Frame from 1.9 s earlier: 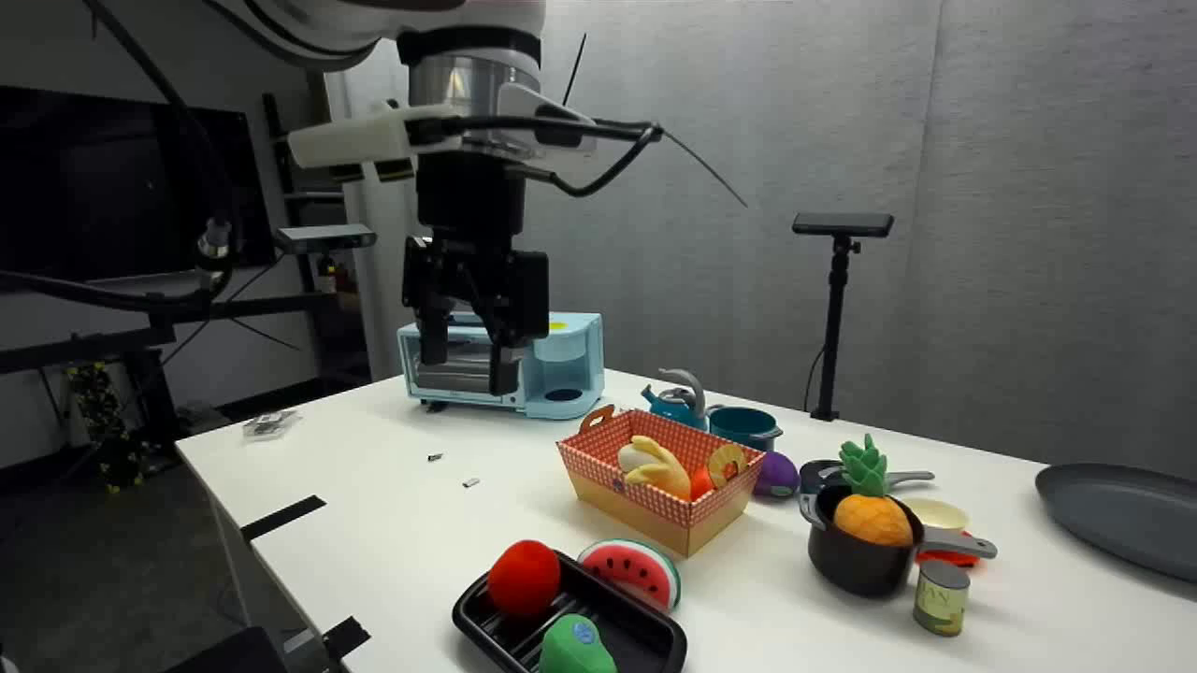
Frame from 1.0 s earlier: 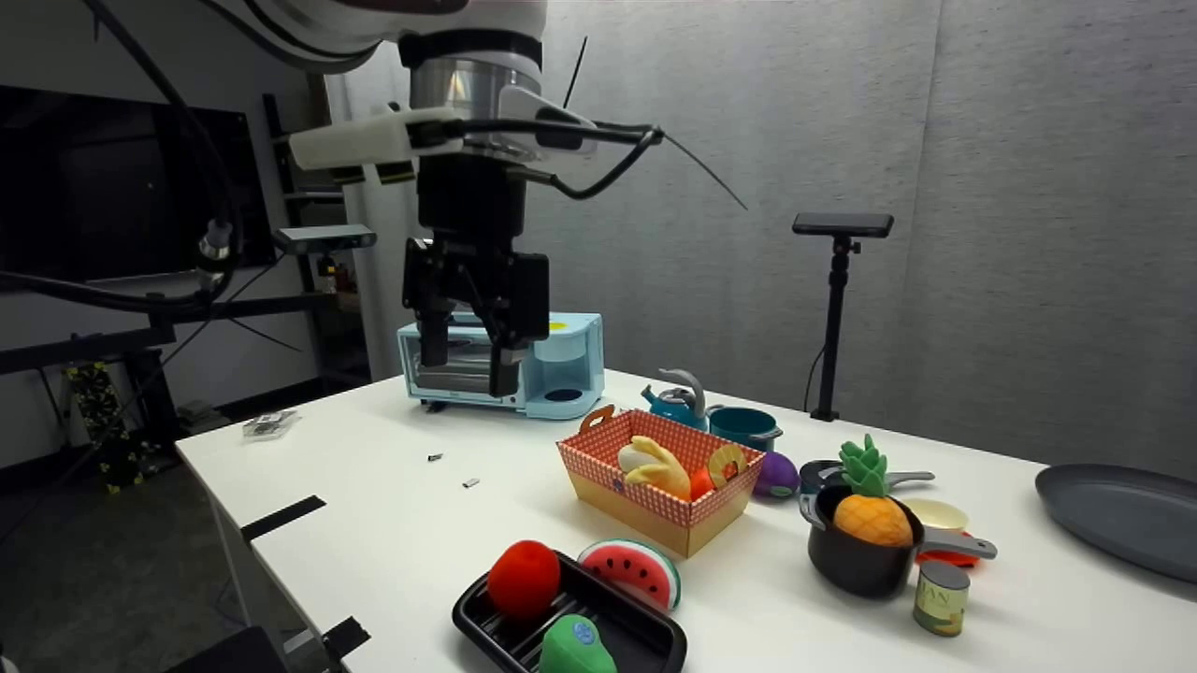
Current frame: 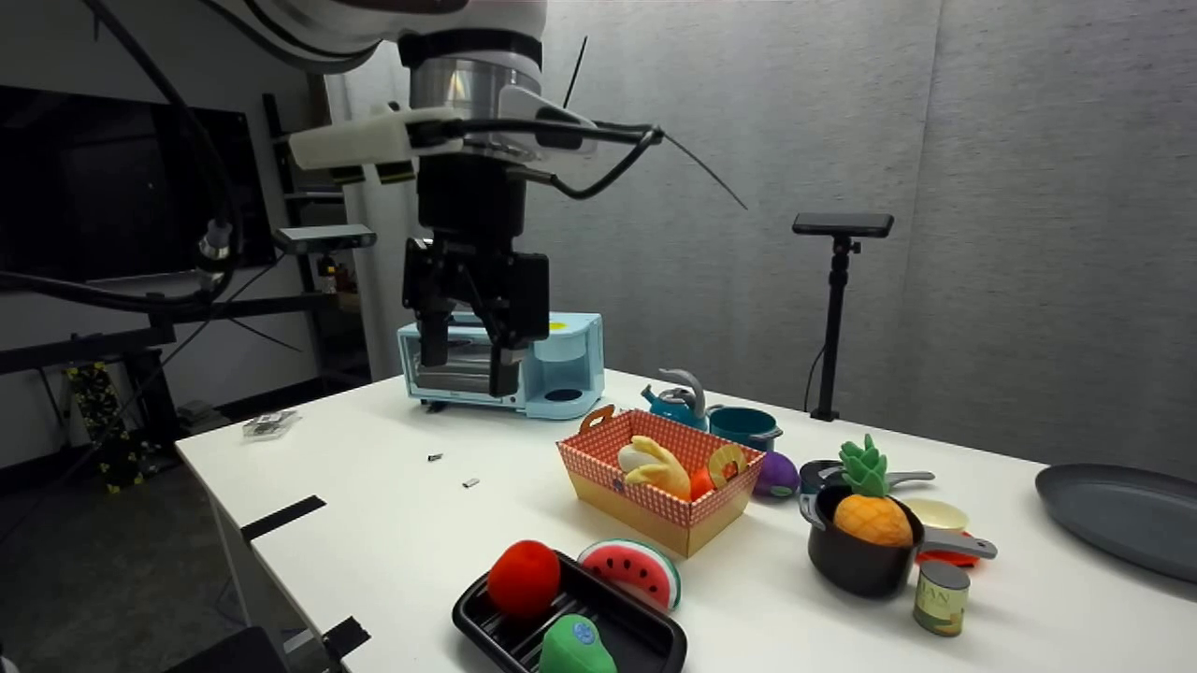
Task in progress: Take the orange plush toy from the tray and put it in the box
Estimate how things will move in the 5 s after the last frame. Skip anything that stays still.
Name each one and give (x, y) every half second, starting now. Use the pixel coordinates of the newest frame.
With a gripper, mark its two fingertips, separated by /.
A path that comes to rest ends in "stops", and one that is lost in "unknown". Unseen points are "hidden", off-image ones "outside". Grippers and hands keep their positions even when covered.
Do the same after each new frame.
gripper: (502, 393)/(438, 367) (503, 396)/(439, 370) (518, 408)/(452, 382) (537, 449)/(468, 426) (545, 498)/(473, 479) (559, 541)/(483, 526) (559, 554)/(484, 545) (556, 571)/(481, 567) (556, 590)/(483, 588) (548, 605)/(505, 605) (547, 599)/(525, 599)

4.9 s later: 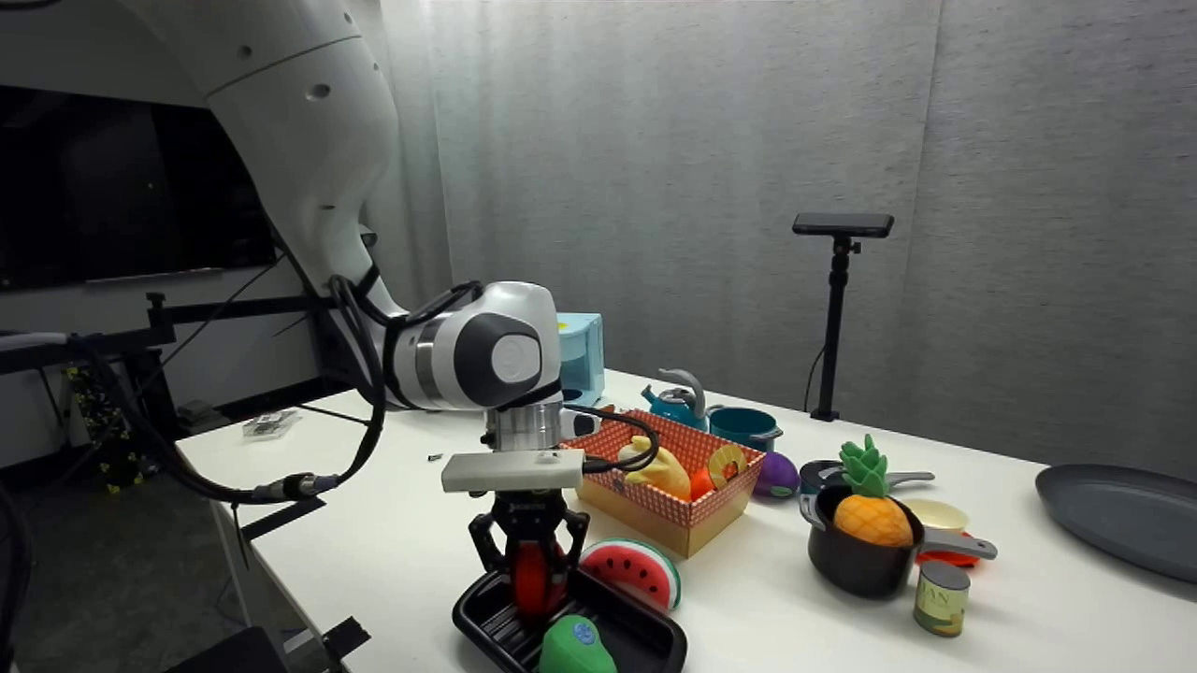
red-orange round plush toy: (535, 580) (556, 555) (565, 473) (573, 387) (558, 355) (553, 348) (567, 350) (589, 352) (610, 352) (628, 353) (627, 456)
gripper: (546, 601)/(520, 601) (563, 580)/(542, 580) (590, 496)/(567, 496) (587, 407)/(564, 408) (567, 375)/(545, 376) (553, 366)/(532, 365) (569, 369)/(550, 369) (592, 369)/(574, 369) (626, 368)/(609, 370) (639, 369)/(616, 373) (655, 356)/(601, 365)

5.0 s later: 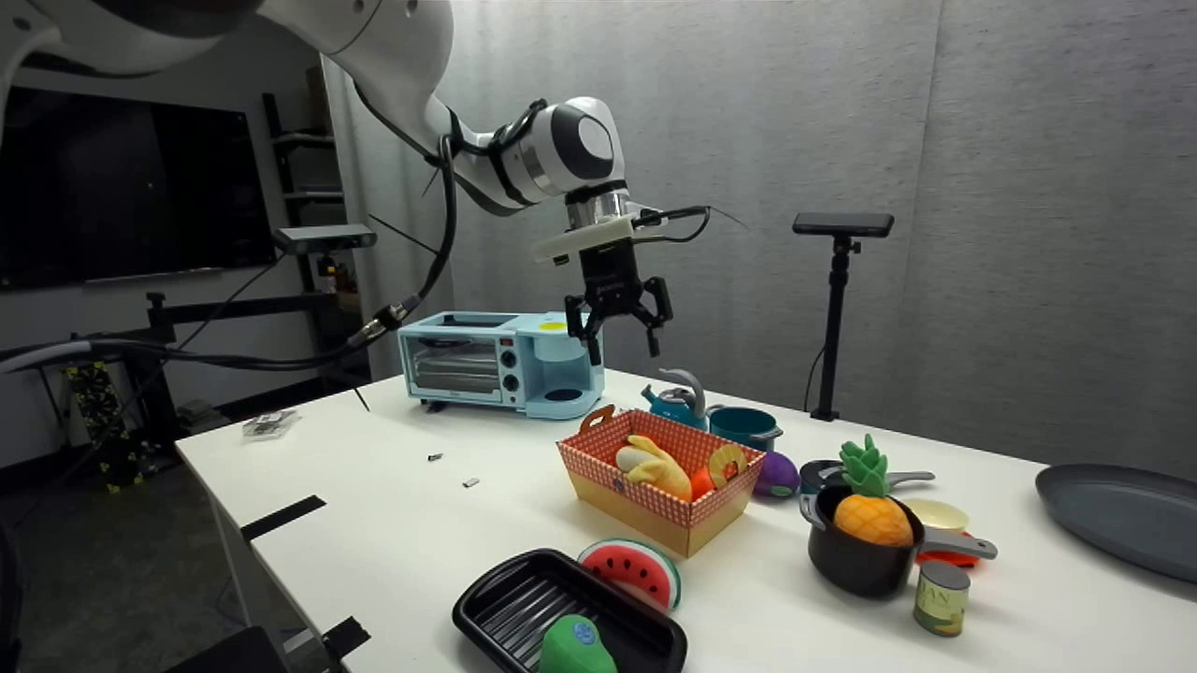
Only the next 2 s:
gripper: (655, 356)/(601, 365) (653, 338)/(594, 347) (647, 321)/(583, 330) stops

